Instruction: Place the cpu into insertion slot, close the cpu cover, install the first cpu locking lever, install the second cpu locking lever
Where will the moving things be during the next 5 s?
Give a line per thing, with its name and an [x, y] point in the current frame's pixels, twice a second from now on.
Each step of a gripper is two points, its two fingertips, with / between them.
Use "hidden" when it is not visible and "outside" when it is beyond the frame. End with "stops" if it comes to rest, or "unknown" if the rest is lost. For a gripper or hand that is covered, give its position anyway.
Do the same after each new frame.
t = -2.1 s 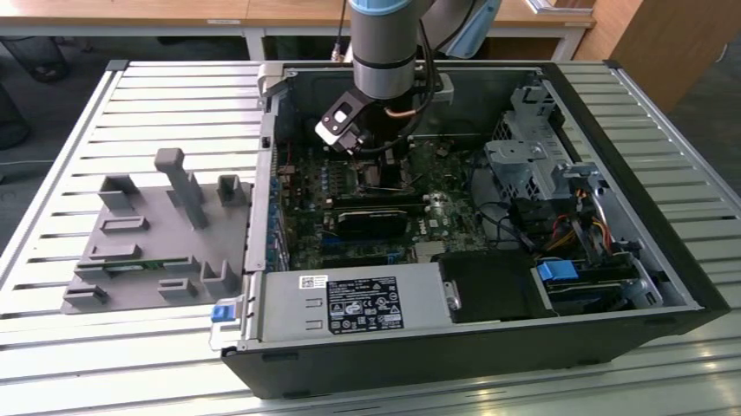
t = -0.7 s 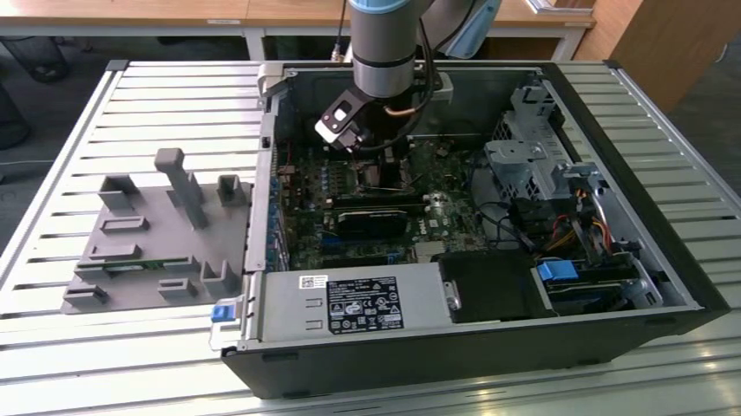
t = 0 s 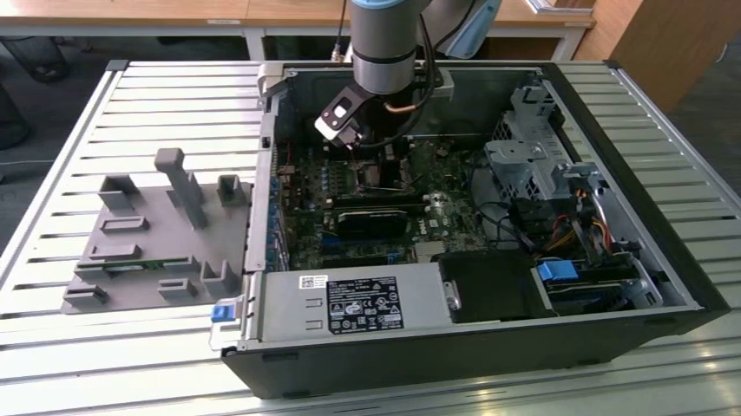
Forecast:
gripper: [386, 189]/[383, 165] [386, 188]/[383, 165] [387, 185]/[383, 162] [387, 184]/[383, 162] [386, 181]/[384, 168] [385, 176]/[385, 172] [385, 174]/[385, 173] stops

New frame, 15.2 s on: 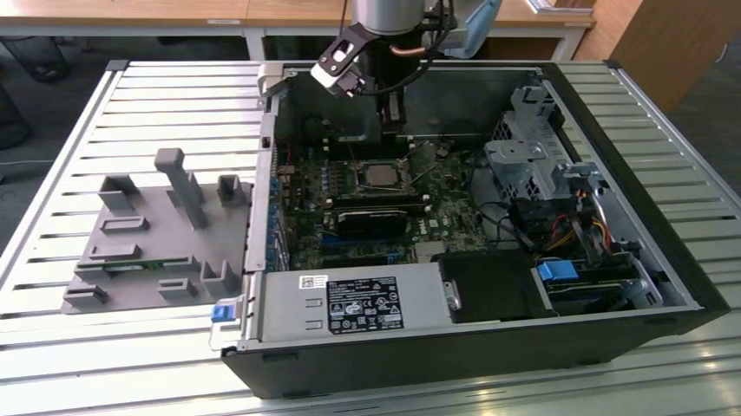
gripper: [388, 144]/[388, 144] [389, 140]/[389, 140] [389, 143]/[389, 143] [390, 146]/[390, 146] [393, 144]/[393, 144] [395, 135]/[395, 135] [398, 131]/[398, 131] [405, 131]/[405, 131] [410, 131]/[410, 131] [412, 133]/[412, 132] [414, 137]/[414, 137]

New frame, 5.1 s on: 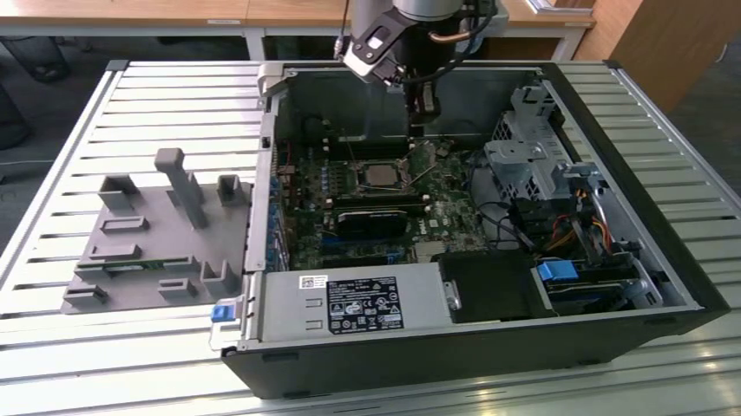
gripper: [415, 138]/[415, 138] [420, 142]/[420, 142] [422, 143]/[422, 142] [424, 143]/[424, 143] [425, 147]/[425, 147] [431, 148]/[431, 148] [432, 149]/[432, 148] stops

